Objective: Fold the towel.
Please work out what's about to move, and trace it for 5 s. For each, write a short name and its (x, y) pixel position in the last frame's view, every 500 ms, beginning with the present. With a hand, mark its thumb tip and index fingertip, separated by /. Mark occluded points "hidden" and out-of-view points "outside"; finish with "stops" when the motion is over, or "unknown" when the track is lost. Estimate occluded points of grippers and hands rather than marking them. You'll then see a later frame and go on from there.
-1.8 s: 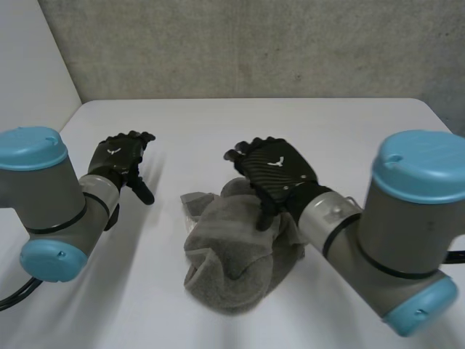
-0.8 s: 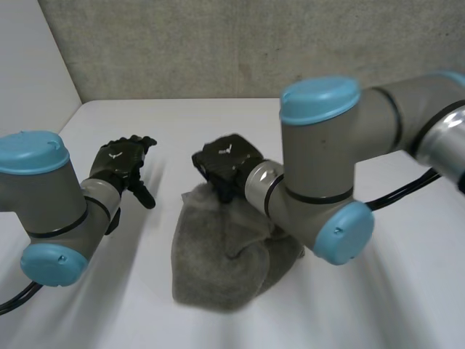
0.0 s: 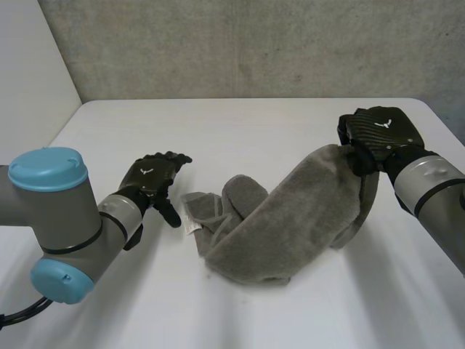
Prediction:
gray towel: (283, 217) (294, 224) (297, 226) (295, 197) (293, 168) (279, 131) (273, 127) (260, 136) (259, 164) (261, 183) (267, 174)
left robot hand: (177, 224)/(190, 159) (184, 235)/(203, 177) (191, 240)/(209, 193) (174, 196)/(189, 160) (158, 152)/(168, 127) (99, 66)/(110, 46) (110, 35)/(117, 19) (126, 116)/(133, 103) (131, 177)/(138, 163) (132, 208)/(140, 192) (112, 197)/(121, 181)
right robot hand: (359, 170)/(345, 145) (375, 172)/(363, 148) (378, 175)/(365, 151) (404, 141)/(393, 115) (431, 106)/(420, 80) (455, 67)/(448, 32) (431, 51)/(424, 23) (381, 122)/(368, 100) (375, 174)/(361, 138) (377, 208)/(364, 169) (405, 190)/(391, 163)

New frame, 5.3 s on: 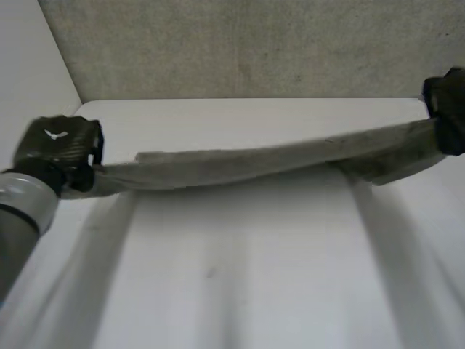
gray towel: (276, 160) (254, 168) (245, 123) (240, 132) (250, 208) (251, 205) (252, 202) (250, 202) (249, 201) (276, 208) (279, 214)
left robot hand: (86, 182)/(96, 164) (81, 152)/(92, 136) (102, 101)/(111, 88) (97, 137)/(106, 125) (96, 206)/(109, 191) (129, 177)/(135, 165) (141, 177)/(148, 136) (142, 188)/(146, 124) (138, 197)/(139, 127) stops
right robot hand: (447, 146)/(434, 119) (435, 126)/(423, 102) (393, 83)/(383, 60) (393, 131)/(380, 108) (426, 196)/(410, 178) (379, 181)/(365, 163) (380, 156)/(370, 115) (389, 175)/(377, 126) (393, 222)/(378, 188) (382, 188)/(367, 163) (307, 190)/(288, 164)

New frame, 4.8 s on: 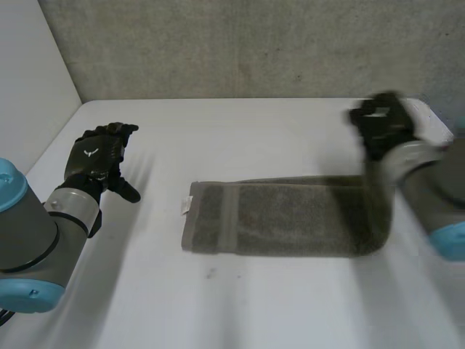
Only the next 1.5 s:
gray towel: (296, 213) (253, 214) (253, 214) (274, 217)
left robot hand: (137, 198)/(137, 128) (138, 201)/(138, 129) (145, 204)/(147, 132) (147, 201)/(151, 127)
right robot hand: (373, 155)/(360, 136) (209, 244)/(180, 206) (338, 241)/(312, 204) (365, 216)/(352, 188)

